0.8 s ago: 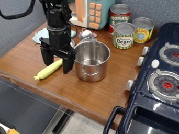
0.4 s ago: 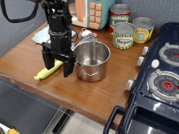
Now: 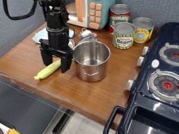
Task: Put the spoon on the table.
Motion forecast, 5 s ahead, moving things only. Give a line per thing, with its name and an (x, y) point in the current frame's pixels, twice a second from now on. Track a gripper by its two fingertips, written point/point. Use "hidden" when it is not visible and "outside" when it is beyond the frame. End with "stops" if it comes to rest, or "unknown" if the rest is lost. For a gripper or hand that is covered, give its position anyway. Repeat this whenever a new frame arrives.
spoon with yellow-green handle: (57, 65) (57, 65) (57, 65) (57, 65) (55, 64) (54, 63) (57, 62) (59, 67) (69, 74) (72, 72) (65, 67)
steel pot: (91, 60) (91, 60) (92, 60) (92, 60) (93, 60) (93, 60) (93, 60) (97, 62) (114, 68) (118, 66) (119, 65)
black robot gripper: (48, 65)/(65, 72) (46, 66)/(63, 73) (48, 66)/(62, 73) (51, 67)/(60, 71) (50, 66)/(58, 70) (48, 65)/(57, 69) (51, 65)/(60, 69) (54, 68)/(62, 73) (63, 75)/(71, 81) (66, 74)/(73, 80) (59, 69)/(67, 73)

